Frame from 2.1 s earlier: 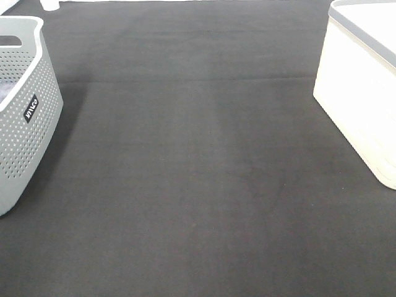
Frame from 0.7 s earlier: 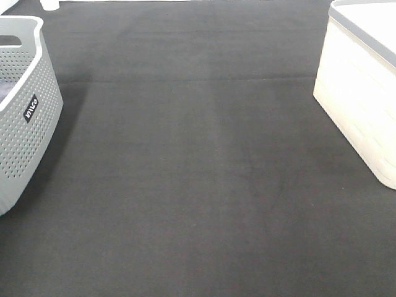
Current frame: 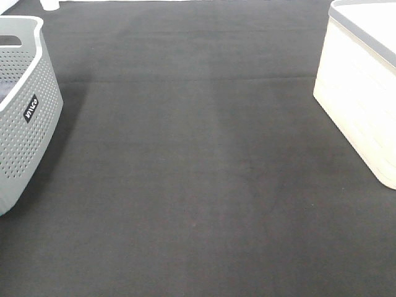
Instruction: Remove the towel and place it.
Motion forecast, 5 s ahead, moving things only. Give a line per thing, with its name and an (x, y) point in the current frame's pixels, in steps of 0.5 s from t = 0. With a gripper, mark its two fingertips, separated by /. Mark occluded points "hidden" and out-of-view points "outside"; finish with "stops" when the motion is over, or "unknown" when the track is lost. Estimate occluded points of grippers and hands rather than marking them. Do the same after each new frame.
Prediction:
gray towel: (5, 90) (5, 90) (5, 90) (5, 90) (5, 90) (6, 86) (7, 80) (3, 89) (22, 41) (117, 34) (191, 44)
right gripper: outside outside outside outside outside outside outside outside (385, 129)/(395, 114) (338, 77)/(357, 59) (288, 57)/(306, 39)

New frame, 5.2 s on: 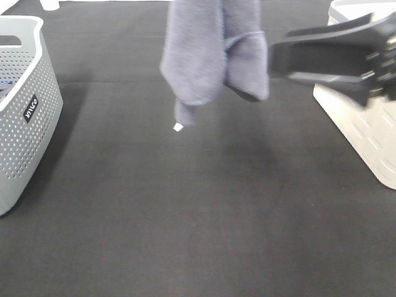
gray towel: (212, 47) (230, 53) (218, 52) (222, 50) (226, 50) (231, 58) (228, 68) (225, 76) (229, 72) (216, 50) (193, 45)
right gripper: (270, 59)/(286, 42) (227, 80)/(247, 61) (213, 67)/(231, 47) (195, 84)/(216, 61) (188, 81)/(214, 63) (192, 81)/(208, 76) (217, 106)/(220, 101) (268, 96)/(266, 90) (308, 40)/(305, 34) (297, 15)/(294, 11) outside

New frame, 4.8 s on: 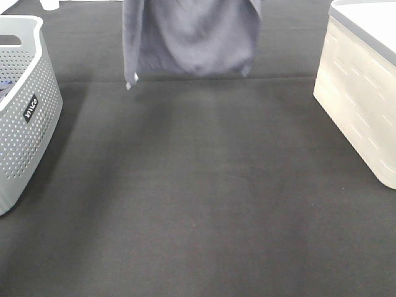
gray towel: (192, 33) (196, 62) (198, 89) (190, 103) (191, 129) (191, 148) (190, 160) (187, 169) (185, 174) stops
left gripper: outside outside (130, 99)/(133, 101) (118, 135)/(121, 137) (113, 174)/(116, 176) (104, 198)/(107, 200) (97, 216)/(101, 218) (83, 224)/(86, 226) (71, 225)/(74, 228) (66, 222)/(80, 238) (46, 251)/(66, 271)
right gripper: outside outside (270, 85)/(273, 84) (265, 105)/(269, 104) (273, 154)/(278, 153) (275, 185)/(280, 183) (276, 202)/(281, 200) (283, 215)/(295, 211) (287, 224)/(314, 215) (268, 207)/(298, 205) (268, 189)/(299, 187)

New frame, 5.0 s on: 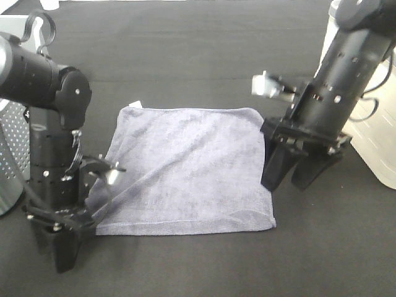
gray towel: (184, 176) (184, 176) (184, 176) (184, 176) (184, 177) (186, 184) stops
left gripper: (46, 251)/(66, 271) (30, 198)/(59, 213) (8, 116)/(45, 127) (5, 103)/(42, 115) (1, 99)/(38, 111) stops
right gripper: (268, 189)/(299, 187) (267, 163)/(301, 162) (250, 169)/(283, 163) (237, 188)/(253, 186) (251, 223)/(262, 222) (254, 255)/(269, 259) (254, 247)/(265, 247) (250, 248)/(261, 248) (257, 253)/(272, 253) (267, 254)/(285, 255) (283, 239)/(310, 238)

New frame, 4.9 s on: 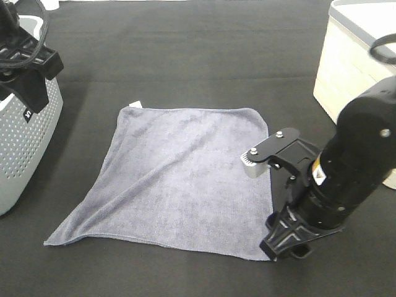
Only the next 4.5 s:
right gripper: (277, 251)/(301, 252) (300, 205)/(336, 200) (323, 160)/(371, 147) outside outside outside outside outside outside outside

